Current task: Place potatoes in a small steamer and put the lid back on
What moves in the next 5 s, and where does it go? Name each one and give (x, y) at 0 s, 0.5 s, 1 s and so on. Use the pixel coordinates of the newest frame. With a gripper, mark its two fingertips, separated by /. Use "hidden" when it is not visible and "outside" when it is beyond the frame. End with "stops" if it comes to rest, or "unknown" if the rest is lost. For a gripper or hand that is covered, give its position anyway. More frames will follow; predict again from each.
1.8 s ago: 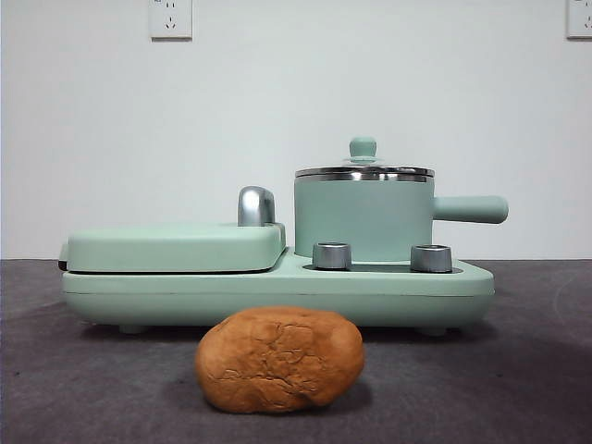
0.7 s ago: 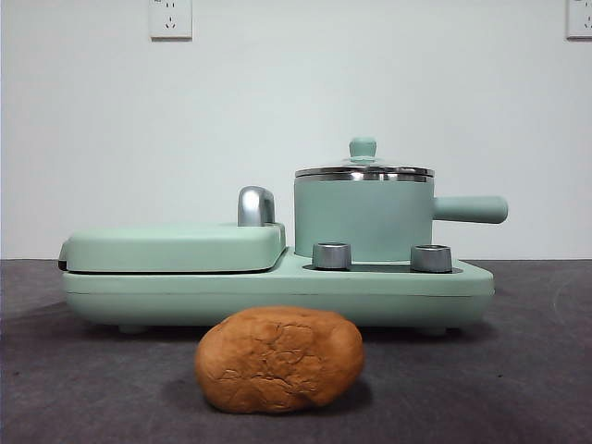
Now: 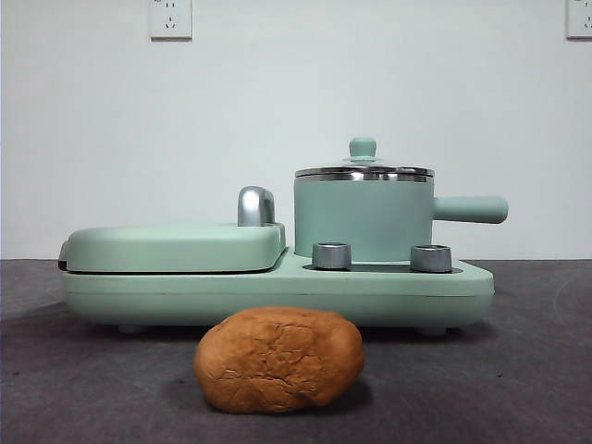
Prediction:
left gripper: outside outside outside outside (284, 61)/(315, 43) (335, 100)/(366, 86) (352, 130)/(382, 119) (363, 149)/(384, 141) (377, 154)/(383, 150) (377, 154)/(383, 150) (375, 147)/(381, 143)

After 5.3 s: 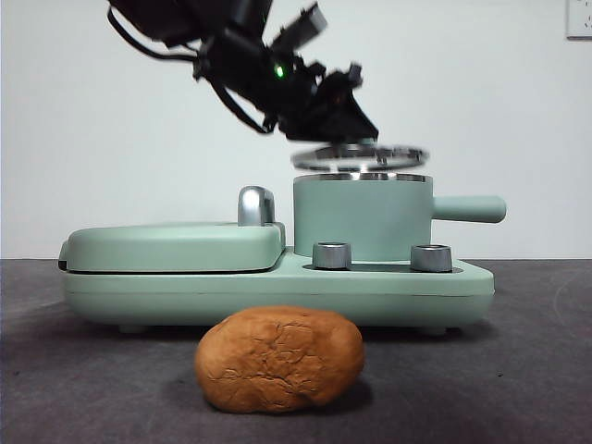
glass lid with green knob: (360, 152) (342, 67) (272, 45) (211, 21) (160, 18) (152, 18) stops
brown potato: (279, 360) (279, 360) (279, 360) (279, 360) (279, 360) (279, 360) (277, 361) (295, 310) (397, 85) (419, 27) (377, 103)
left gripper: (373, 139)/(378, 134) (356, 44)/(361, 40) (296, 24)/(302, 21) outside outside outside outside outside outside outside outside
right gripper: outside outside outside outside (412, 135)/(429, 151) (311, 262)/(328, 260) (288, 366)/(320, 345) (314, 334)/(342, 315) (397, 84)/(456, 94) (410, 18)/(458, 34) (370, 103)/(409, 108)

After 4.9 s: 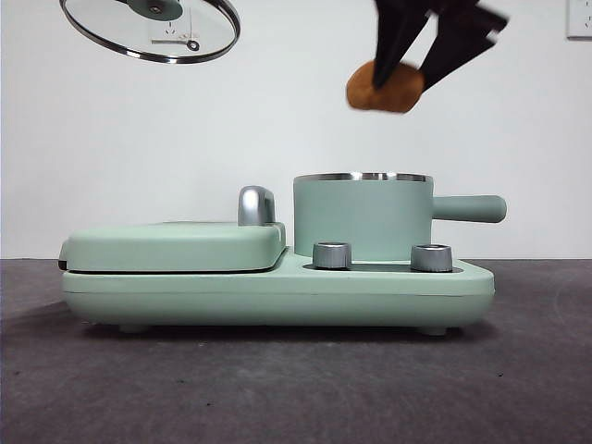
glass lid with green knob: (150, 21) (150, 21) (150, 21) (150, 21) (163, 20) (193, 17) (250, 25) (321, 75) (352, 135) (359, 154) (361, 160)
brown potato: (385, 87) (361, 138) hidden hidden hidden hidden hidden hidden hidden hidden hidden
left gripper: outside outside outside outside outside outside outside (333, 51)/(338, 47) (363, 117)/(367, 112) (372, 141)/(377, 137) (375, 150)/(381, 145)
right gripper: (377, 87)/(417, 92) (352, 160)/(387, 161) (350, 199)/(384, 199) (370, 147)/(413, 152) (404, 61)/(452, 71) outside outside outside outside outside outside

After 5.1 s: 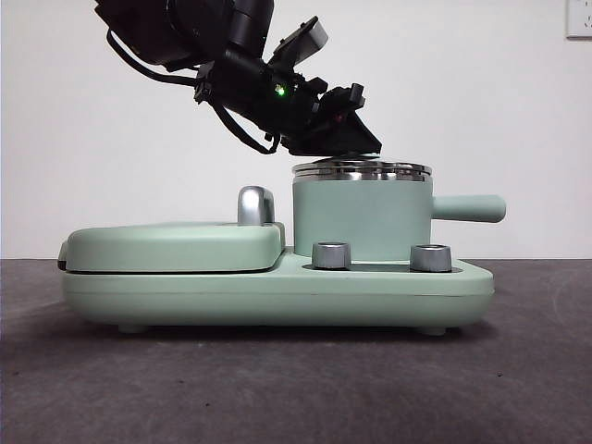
left gripper: (376, 151)/(381, 146) (376, 153)/(382, 149) (347, 135)/(369, 123) (231, 97)/(260, 75) (126, 105)/(155, 80) outside outside outside outside outside outside

